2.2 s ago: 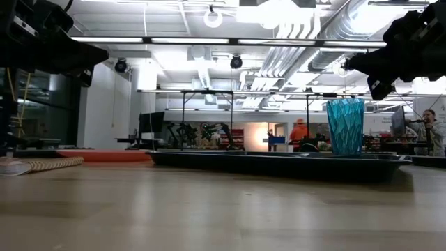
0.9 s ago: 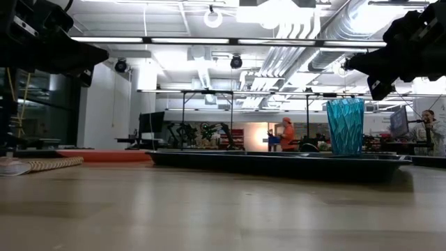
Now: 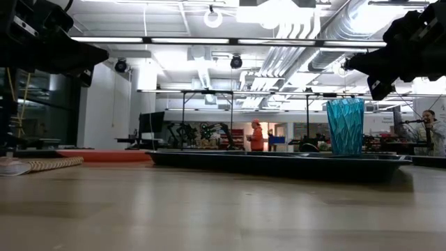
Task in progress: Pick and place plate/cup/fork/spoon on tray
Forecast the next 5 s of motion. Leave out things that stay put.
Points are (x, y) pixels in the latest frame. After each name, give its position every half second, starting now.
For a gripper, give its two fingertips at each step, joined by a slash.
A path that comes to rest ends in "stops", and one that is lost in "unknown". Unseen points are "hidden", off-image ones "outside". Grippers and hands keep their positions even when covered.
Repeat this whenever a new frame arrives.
blue faceted plastic cup: (346, 128) (346, 128) (346, 128) (346, 128) (346, 128) (346, 128) (348, 128) (350, 119) (341, 99) (352, 105) (362, 111)
robot's right gripper: (351, 64)/(351, 64) (350, 65)/(350, 65) (346, 33)/(346, 33) (326, 17)/(326, 18) (321, 78)/(333, 79) (323, 107)/(335, 106) (330, 121)/(341, 119) (343, 118)/(344, 118) (316, 76)/(316, 76) (349, 79)/(349, 79) (370, 102)/(370, 102)

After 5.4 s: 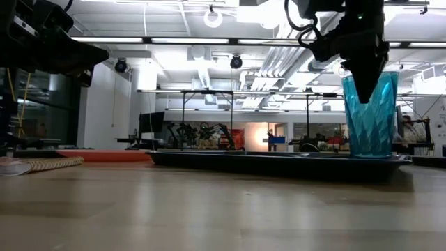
robot's right gripper: (364, 103)/(364, 103) (357, 104)/(358, 104) (353, 105)/(357, 105) (356, 105)/(358, 105) (350, 97)/(352, 98) (322, 55)/(325, 58) (329, 22)/(330, 28) (395, 16)/(397, 21) outside outside outside

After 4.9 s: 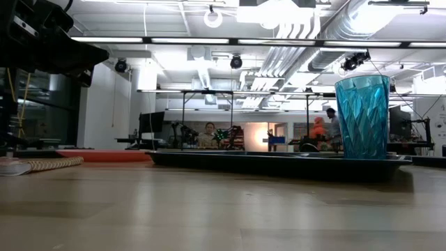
metal fork: hidden hidden hidden hidden hidden (384, 72) (288, 55) (278, 76) (254, 60) (234, 48) (225, 45)
robot's left gripper: (107, 56)/(107, 56) (107, 56)/(107, 56) (107, 56)/(107, 56) (107, 56)/(107, 56) (107, 56)/(107, 56) (107, 56)/(107, 56) (107, 56)/(107, 56) (107, 56)/(107, 56) (107, 56)/(106, 56) (107, 56)/(106, 56) (108, 44)/(108, 43)
robot's right gripper: outside outside outside outside outside (398, 63)/(398, 63) (279, 46)/(279, 46) (283, 76)/(283, 76) (266, 63)/(266, 63) (229, 33)/(229, 33) (222, 33)/(222, 33)

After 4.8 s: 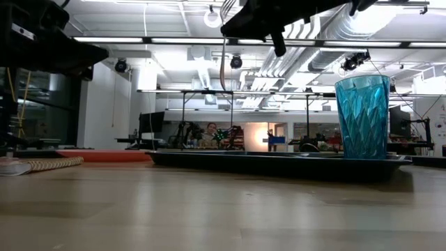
metal fork: (224, 44) (225, 46) (215, 31) (198, 29) (195, 24) (194, 26) (164, 22) (133, 18) (118, 14) (125, 9) (131, 6)
robot's left gripper: (107, 54)/(107, 54) (113, 18)/(113, 17) (146, 30)/(140, 12) (189, 43)/(187, 22) (202, 54)/(202, 35) (201, 42)/(201, 39) (185, 38)/(185, 35) (165, 26)/(164, 23) outside (116, 10)/(113, 2) (123, 10)/(120, 3)
robot's right gripper: (223, 32)/(223, 32) (223, 35)/(223, 35) (216, 17)/(216, 17) (202, 10)/(202, 10) outside (201, 0)/(201, 0) (200, 0)/(201, 12) (200, 14)/(203, 28) (202, 7)/(200, 18) outside outside/(199, 0)

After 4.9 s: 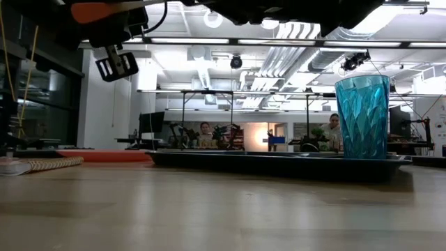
metal fork: (131, 6) (133, 8) (135, 10) (136, 13) (150, 24) (167, 37) (182, 48) (184, 50) (182, 54) (170, 68) (186, 84)
robot's left gripper: (123, 10)/(120, 3) (122, 14)/(120, 7) (123, 18)/(120, 11) (123, 19)/(121, 12) (151, 28)/outside (171, 62)/(166, 53) (170, 77)/(166, 66) (166, 67)/(165, 64) (157, 74)/(157, 74) (150, 77)/(150, 77) (191, 100)/(191, 100)
robot's right gripper: outside/(199, 0) outside outside outside (217, 18)/(217, 18) (222, 28)/(222, 28) (218, 19)/(218, 19) (222, 28)/(222, 28) (220, 23)/(221, 24) (250, 36)/(257, 42) (248, 32)/(256, 39)

